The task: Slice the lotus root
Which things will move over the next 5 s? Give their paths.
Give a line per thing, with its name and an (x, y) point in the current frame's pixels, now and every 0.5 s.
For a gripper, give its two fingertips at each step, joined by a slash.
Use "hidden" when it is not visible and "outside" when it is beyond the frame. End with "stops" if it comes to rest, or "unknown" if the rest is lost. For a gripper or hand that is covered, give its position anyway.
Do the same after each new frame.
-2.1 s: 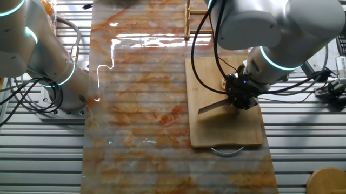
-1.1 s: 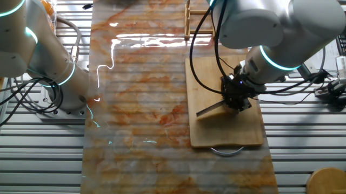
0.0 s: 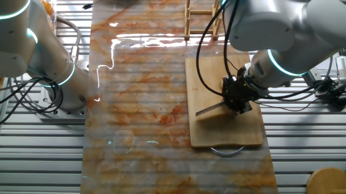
steel cleaver: (232, 100) (232, 99) (238, 95) (241, 93) (240, 96) (242, 95) (244, 94) (244, 94) (242, 96) stops
lotus root chunk: (232, 109) (232, 109) (236, 106) (238, 104) (239, 105) (241, 104) (243, 103) stops
gripper: (224, 105)/(224, 105) (224, 103)/(225, 104) (228, 99)/(228, 99) (232, 98)/(232, 98) (230, 103)/(231, 104) (232, 99)/(232, 99) (233, 98)/(233, 98) (234, 99)/(234, 99) (234, 103)/(234, 103) stops

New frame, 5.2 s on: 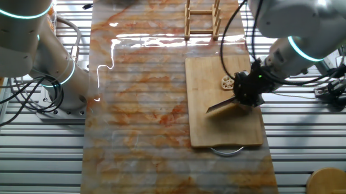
steel cleaver: (243, 96) (242, 101) (242, 101) (242, 90) (245, 70) (246, 59) (246, 57) (240, 45) (233, 29) (226, 16) (224, 13)
lotus root chunk: (245, 105) (246, 110) stops
gripper: (233, 101)/(234, 102) (232, 108)/(232, 108) (233, 108)/(233, 108) (231, 93)/(231, 94) (235, 76)/(235, 76) (231, 65)/(231, 65) (231, 65)/(231, 65) (230, 65)/(230, 66) (224, 46)/(224, 47) (210, 23)/(210, 24) (208, 18)/(208, 19)

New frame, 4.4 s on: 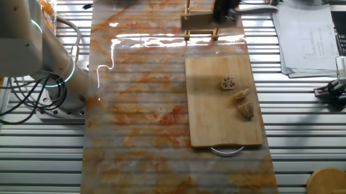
steel cleaver: (227, 16) (224, 13) (221, 10) (216, 3) (213, 4) (213, 6) (214, 8) (213, 12) (212, 16) (211, 17) (211, 19)
gripper: (214, 27)/(214, 27) (208, 18)/(208, 19) (206, 19)/(207, 19) (203, 9)/(203, 9) (199, 10)/(199, 10) (199, 13)/(199, 13) (200, 15)/(200, 15) (199, 20)/(199, 20) (199, 22)/(199, 22) stops

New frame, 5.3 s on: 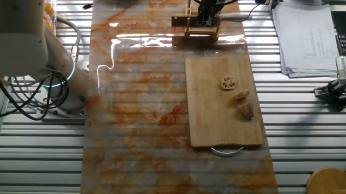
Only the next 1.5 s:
gripper: (198, 24)/(198, 24) (202, 19)/(202, 25) (214, 17)/(215, 26) (221, 29)/(222, 31)

